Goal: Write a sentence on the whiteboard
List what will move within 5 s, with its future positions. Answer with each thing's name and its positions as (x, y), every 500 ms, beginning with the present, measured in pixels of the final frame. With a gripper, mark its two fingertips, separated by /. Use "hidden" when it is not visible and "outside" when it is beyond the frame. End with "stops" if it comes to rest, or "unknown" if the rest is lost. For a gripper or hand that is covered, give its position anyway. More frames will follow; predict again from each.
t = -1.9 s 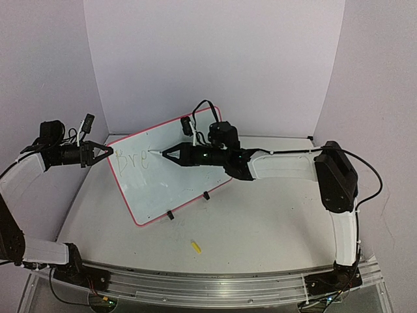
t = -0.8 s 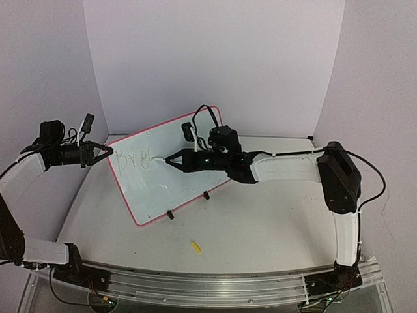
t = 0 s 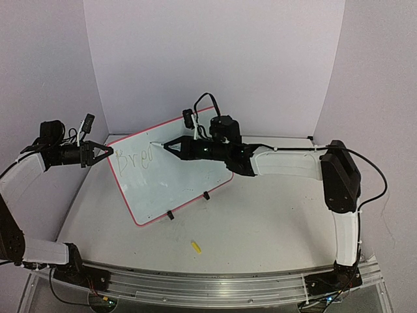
white marker pen: (166, 146) (166, 151) (168, 159) (173, 155) (179, 149) (184, 149) (192, 146) (188, 146) (176, 151) (171, 149) (169, 149)
left gripper: (113, 149)/(113, 152) (113, 149)/(113, 152) (113, 149)/(113, 152) (114, 151)/(114, 154) (115, 152)/(116, 156) (115, 152)/(116, 156) (110, 139)/(112, 143) (118, 126)/(119, 130) (129, 121)/(130, 125) (141, 131)/(142, 135) (142, 132)/(142, 136)
right gripper: (164, 144)/(164, 147) (165, 150)/(164, 153) (166, 158)/(166, 161) (172, 154)/(171, 157) (178, 148)/(177, 151) (183, 147)/(182, 151) (190, 144)/(189, 148) (186, 145)/(185, 148) (174, 149)/(174, 153) (169, 147)/(169, 151) (167, 148)/(167, 151)

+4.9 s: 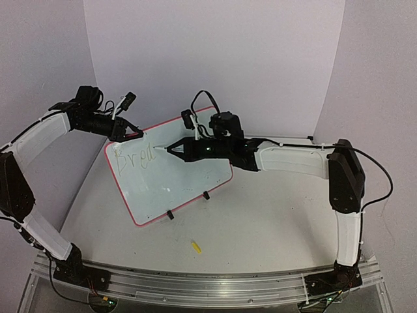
white marker pen: (169, 149) (168, 150) (169, 159) (169, 154) (172, 153) (174, 158) (174, 154) (177, 152) (179, 156) (181, 151) (183, 147)
right gripper: (167, 147)/(167, 151) (166, 148)/(166, 152) (167, 158)/(167, 161) (167, 153)/(167, 156) (170, 152)/(170, 155) (172, 156)/(172, 159) (172, 152)/(172, 156) (175, 151)/(174, 154) (178, 154)/(177, 157) (179, 149)/(179, 153) (181, 145)/(180, 148)

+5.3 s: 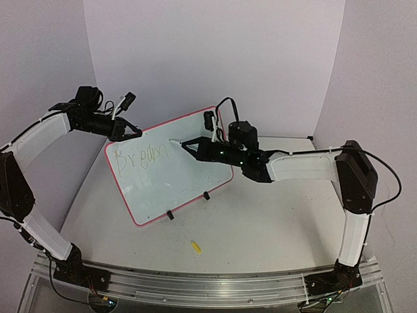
white marker pen: (184, 145) (182, 147) (181, 149) (183, 151) (186, 154) (185, 157) (185, 157) (195, 149) (198, 146) (199, 145) (202, 143)
right gripper: (182, 143)/(181, 146) (181, 145)/(180, 148) (180, 147)/(179, 150) (181, 149)/(180, 153) (184, 152)/(183, 155) (183, 156)/(183, 159) (183, 156)/(183, 159) (194, 147)/(193, 150) (196, 145)/(196, 148) (197, 144)/(197, 146) (201, 142)/(200, 145)

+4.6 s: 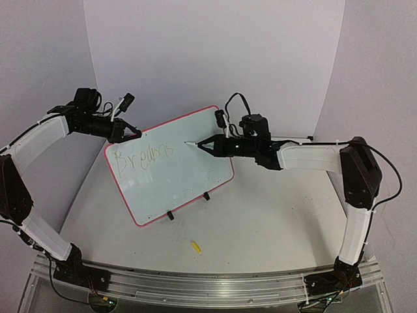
white marker pen: (199, 145) (202, 143) (206, 142) (203, 139) (200, 140) (202, 149) (204, 148) (205, 145) (207, 143) (206, 144) (205, 149)
right gripper: (197, 143)/(197, 146) (201, 142)/(201, 144) (205, 140)/(204, 143) (201, 138)/(201, 141) (199, 139)/(198, 141) (201, 147)/(200, 150) (202, 146)/(202, 149) (204, 143)/(203, 146) (205, 141)/(205, 144) (204, 142)/(204, 145) (204, 147)/(203, 150)

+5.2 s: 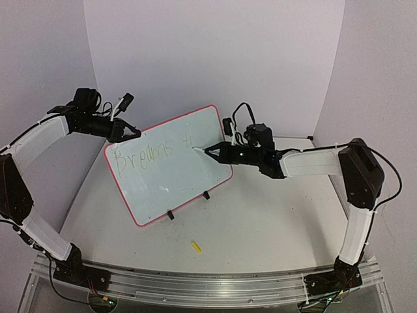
white marker pen: (206, 151) (206, 144) (207, 146) (208, 143) (208, 138) (208, 132) (210, 141) (213, 150) (215, 138) stops
right gripper: (205, 149)/(204, 153) (205, 143)/(204, 146) (206, 144)/(205, 147) (207, 142)/(206, 144) (207, 136)/(206, 139) (207, 131)/(207, 134) (209, 140)/(208, 143) (211, 149)/(211, 152) (214, 136)/(213, 139) stops

